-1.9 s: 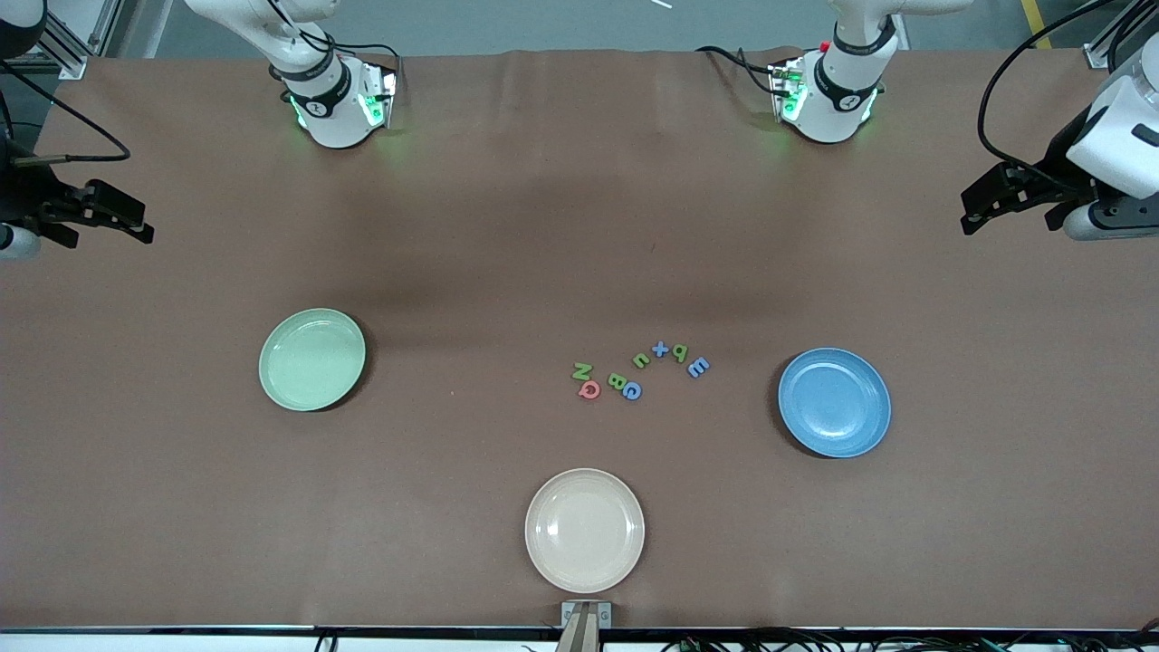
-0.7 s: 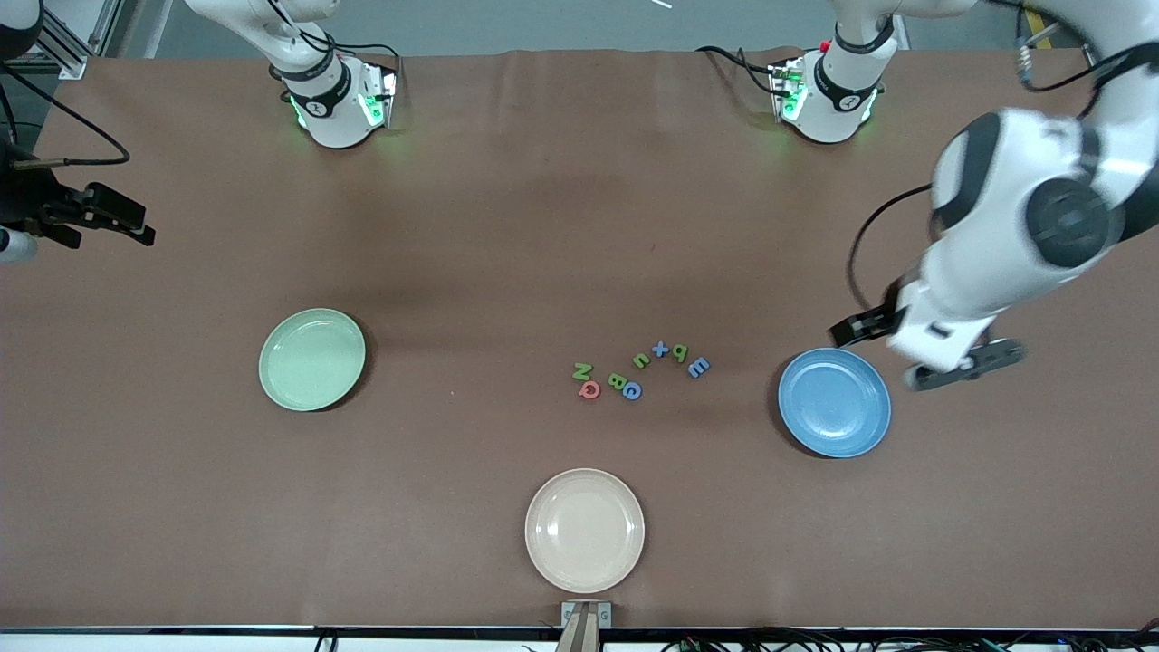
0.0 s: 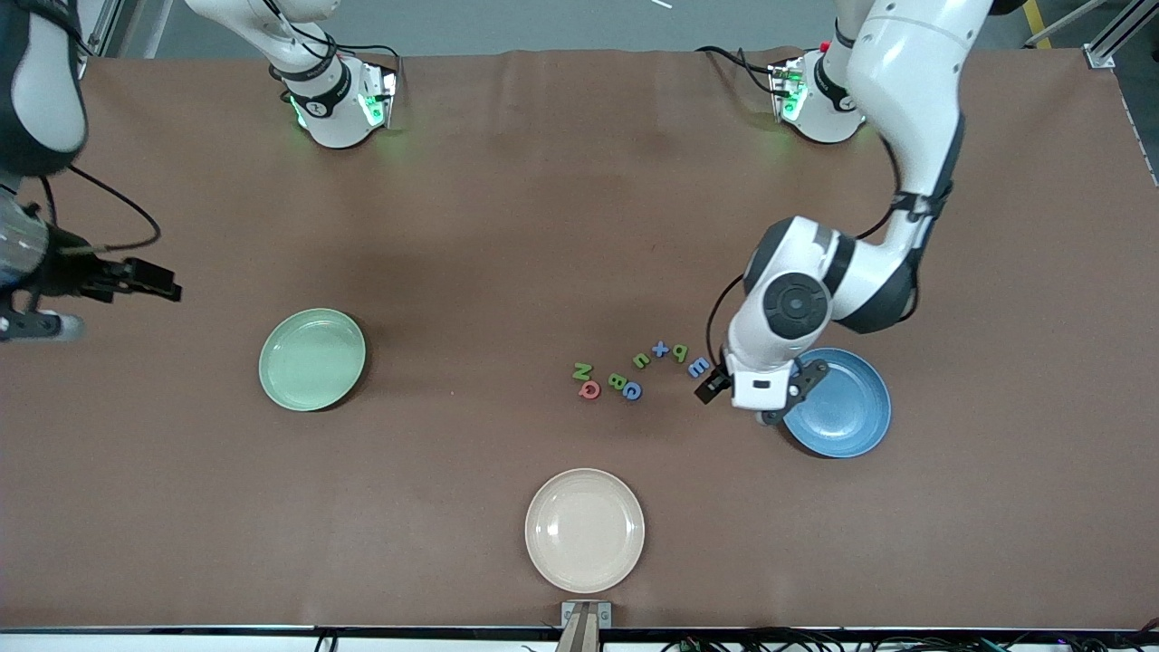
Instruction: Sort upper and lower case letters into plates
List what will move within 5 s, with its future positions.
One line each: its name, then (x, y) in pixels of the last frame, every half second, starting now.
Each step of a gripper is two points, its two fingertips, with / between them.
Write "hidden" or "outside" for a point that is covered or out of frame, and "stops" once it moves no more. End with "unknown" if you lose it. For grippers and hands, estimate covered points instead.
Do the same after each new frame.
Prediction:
green letter N: (581, 371) (581, 371) (581, 371) hidden (581, 371) hidden hidden hidden (308, 340) hidden (315, 344)
blue letter m: (697, 368) hidden hidden hidden hidden hidden hidden hidden (840, 407) stops
robot's left gripper: (708, 391)/(744, 357) (686, 400)/(714, 365) (677, 392)/(702, 358) (685, 383)/(710, 350) (690, 381)/(705, 362) (764, 420)/(778, 404) (833, 418)/(848, 404) (818, 414)/(849, 387) (726, 388)/(757, 354) (684, 369)/(708, 340) (672, 357)/(690, 335)
robot's right gripper: (121, 298)/(182, 297) (326, 317)/(383, 328) (507, 333)/(556, 344) (543, 358)/(589, 369) (556, 364)/(597, 375) (567, 370)/(586, 375) (508, 391)/(526, 394) (348, 374)/(368, 374) (293, 344)/(310, 342) (296, 346)/(335, 343) (405, 352)/(452, 366)

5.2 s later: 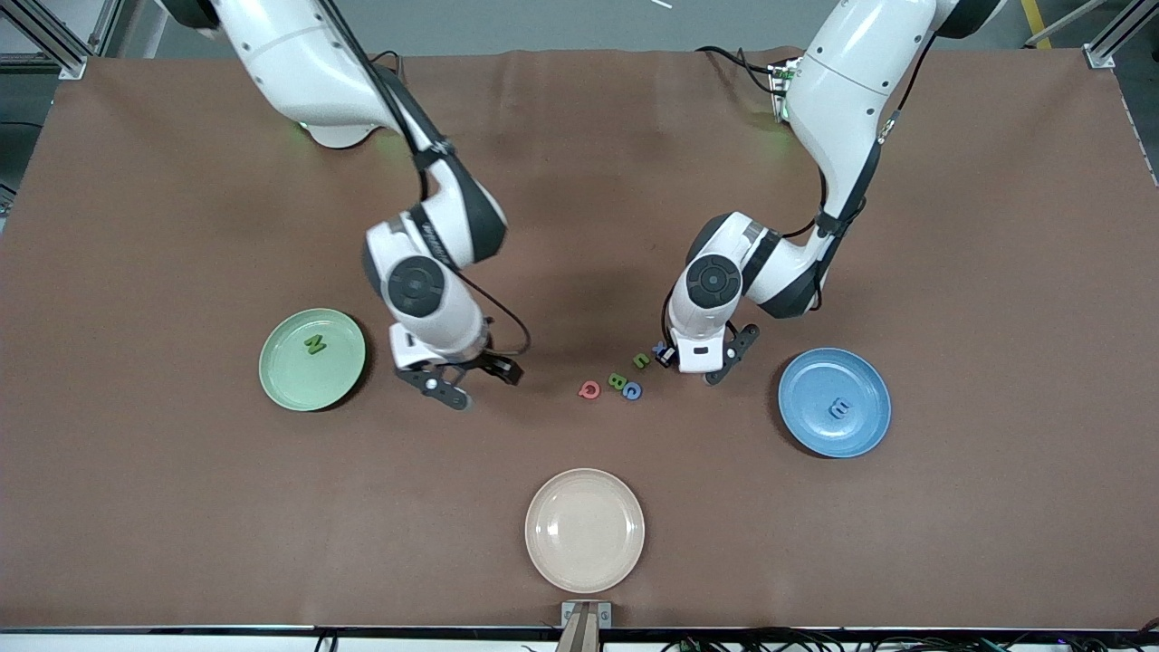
red letter Q: (589, 389) (589, 389) hidden (589, 389) hidden hidden hidden hidden (324, 360) hidden hidden
robot's left gripper: (672, 358)/(689, 337) (686, 367)/(694, 356) (789, 409)/(799, 399) (842, 406)/(858, 391) (771, 398)/(804, 363) (672, 367)/(702, 336) (658, 356)/(684, 331) (656, 354)/(680, 331) (653, 354)/(670, 339) (680, 378)/(690, 369) (777, 400)/(788, 393)
robot's right gripper: (467, 356)/(509, 379) (548, 369)/(579, 404) (569, 373)/(595, 409) (582, 373)/(598, 398) (574, 377)/(583, 393) (466, 380)/(481, 392) (365, 358)/(382, 364) (340, 353)/(356, 357) (310, 354)/(333, 360) (350, 346)/(393, 365) (481, 345)/(512, 380)

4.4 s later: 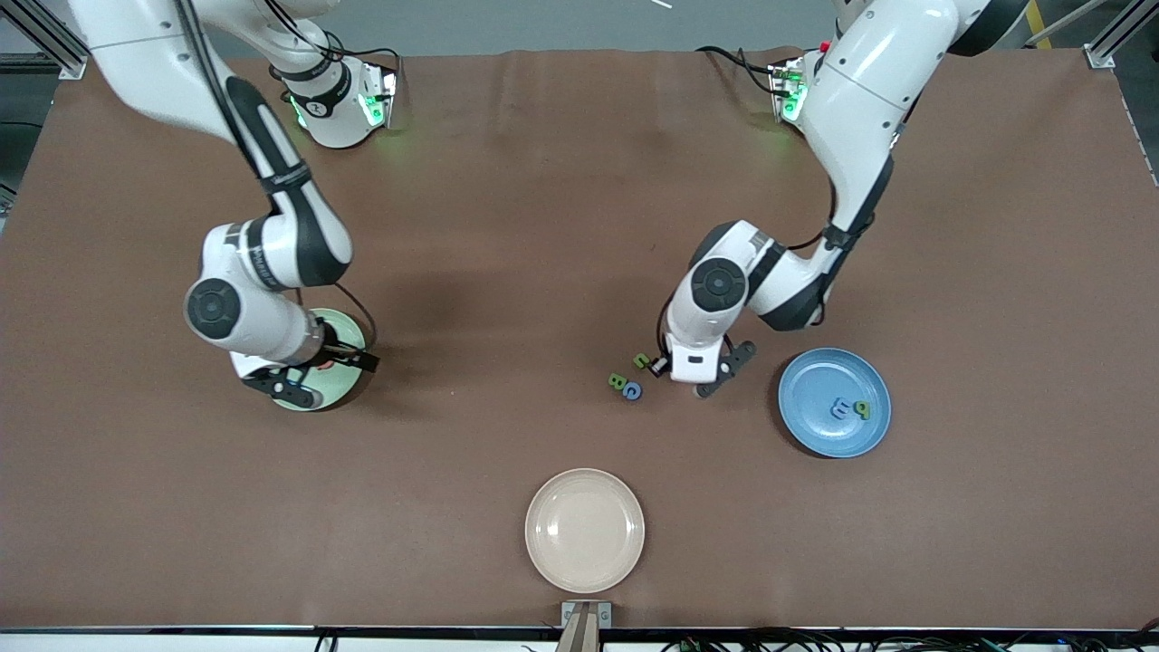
robot's left gripper: (668, 366)/(677, 358) (762, 400)/(774, 392) (815, 395)/(827, 388) (801, 394)/(827, 377) (716, 382)/(752, 351) (673, 370)/(702, 340) (661, 371)/(688, 341) (649, 370)/(676, 340) (644, 373)/(671, 343) (628, 371)/(655, 342) (630, 371)/(655, 342)
robot's right gripper: (329, 348)/(372, 364) (458, 342)/(494, 374) (563, 362)/(576, 407) (598, 369)/(602, 414) (618, 360)/(620, 404) (622, 361)/(625, 395) (625, 375)/(626, 385) (609, 388)/(609, 389) (599, 381)/(606, 405) (573, 361)/(594, 401) (581, 352)/(605, 388)

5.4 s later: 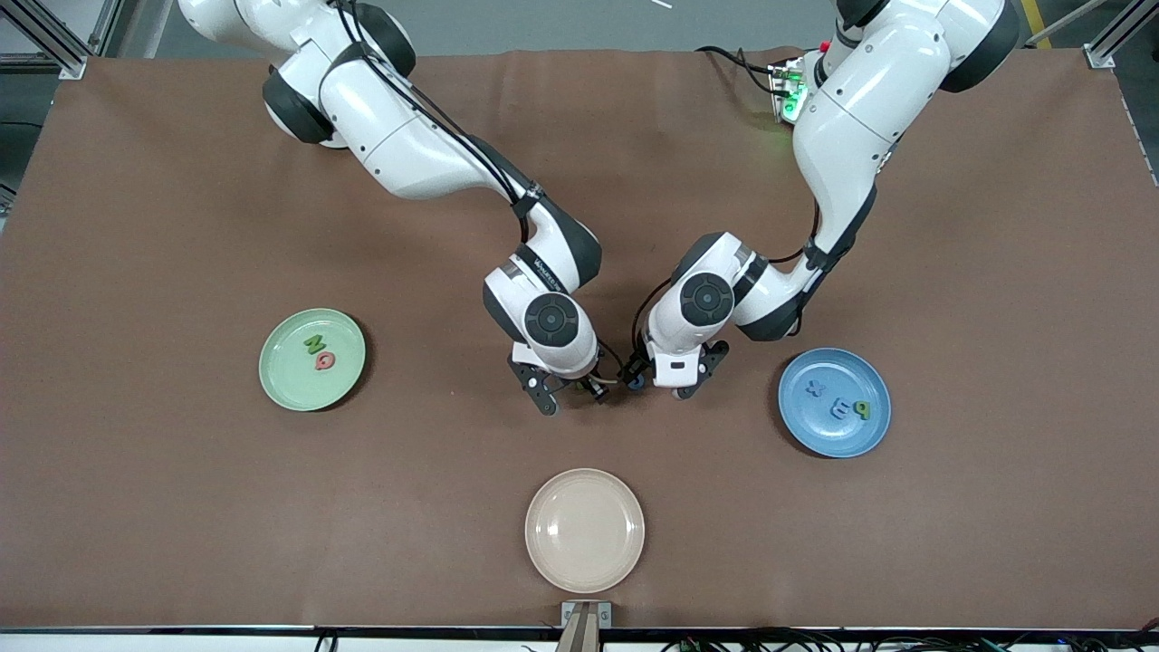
robot's left gripper: (630, 371)/(654, 344) (630, 371)/(654, 345) (631, 372)/(653, 345) (631, 370)/(653, 343) (632, 364)/(653, 337) (636, 362)/(652, 343) (651, 369)/(659, 360) (755, 388)/(764, 377) (827, 399)/(846, 380) (896, 406)/(946, 377) (1002, 338)/(1074, 323)
robot's right gripper: (573, 358)/(597, 391) (570, 361)/(594, 391) (575, 363)/(594, 387) (578, 366)/(589, 378) (492, 375)/(507, 386) (378, 385)/(394, 391) (316, 357)/(333, 361) (287, 358)/(304, 362) (295, 357)/(339, 372) (448, 339)/(485, 368) (561, 347)/(584, 387)

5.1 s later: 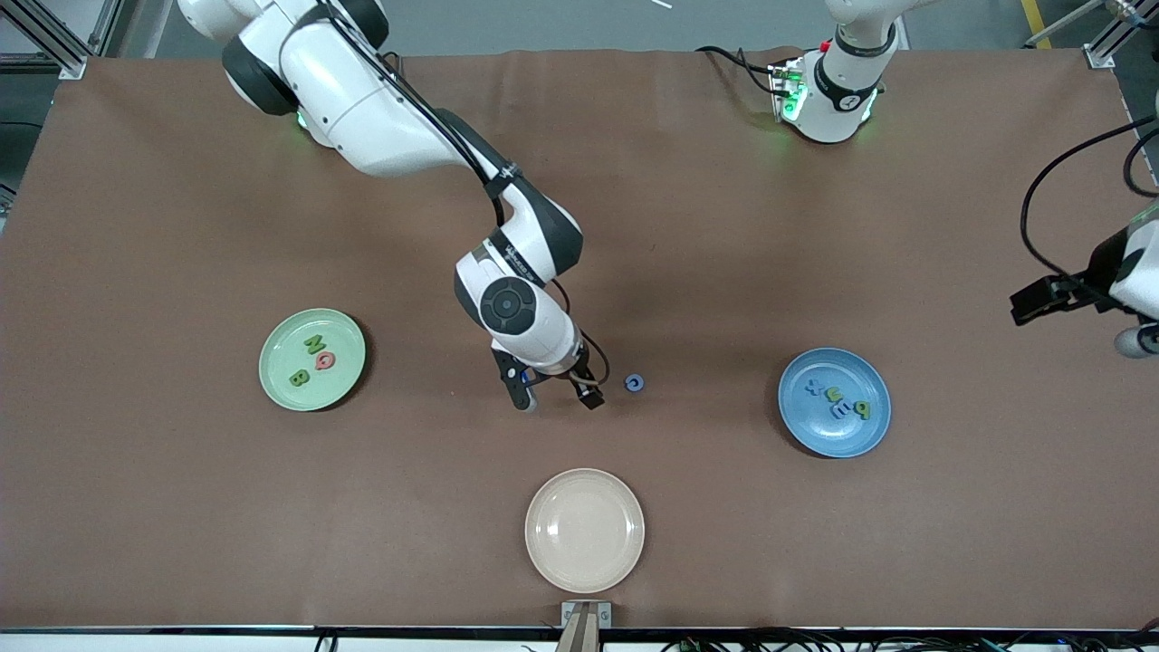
blue letter G: (634, 382) (634, 382) (634, 382) (633, 384) (589, 383) (544, 381) (505, 380) hidden hidden hidden (335, 340)
robot's left gripper: (1017, 318)/(1091, 306) (1028, 280)/(1104, 272) (1012, 259)/(1085, 253) (1009, 255)/(1082, 248) (993, 253)/(1065, 244) (986, 251)/(1058, 241) stops
robot's right gripper: (578, 353)/(598, 396) (618, 366)/(629, 408) (630, 363)/(639, 402) (634, 367)/(641, 394) (636, 371)/(640, 390) (609, 373)/(615, 391) (485, 368)/(498, 383) (368, 331)/(384, 341) (324, 323)/(340, 331) (316, 328)/(338, 338) (272, 351)/(319, 362)

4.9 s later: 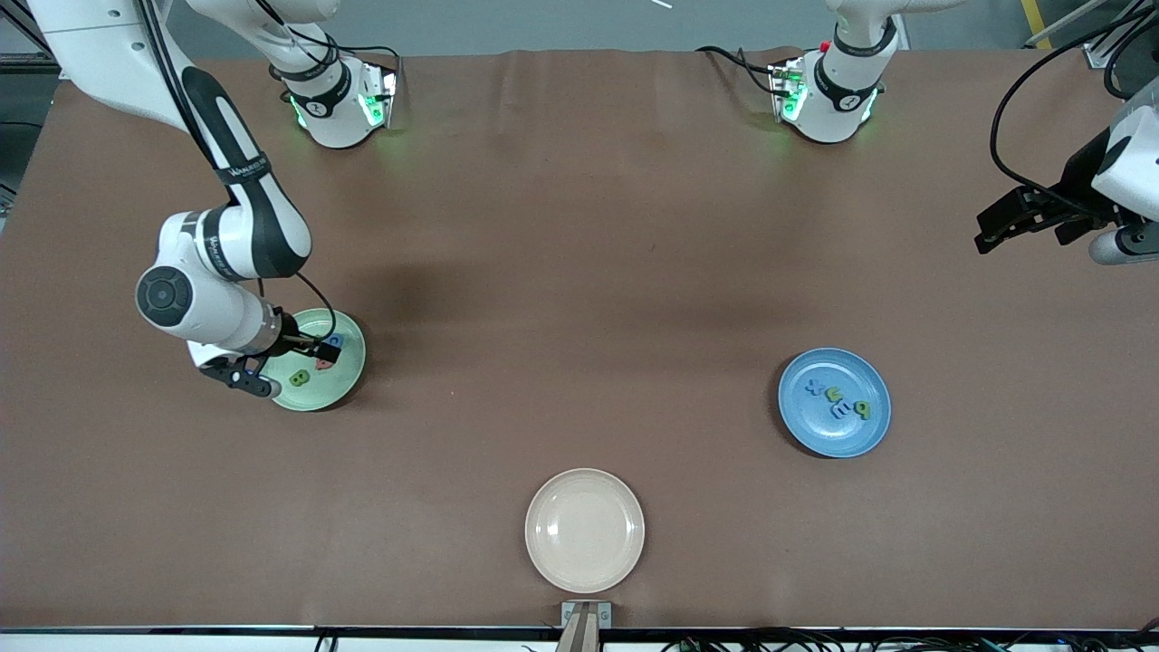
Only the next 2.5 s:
robot's right gripper: (291, 340)/(333, 355) (220, 350)/(277, 350) (144, 328)/(210, 330) (123, 333)/(192, 336) (149, 311)/(215, 311) (128, 297)/(196, 296)

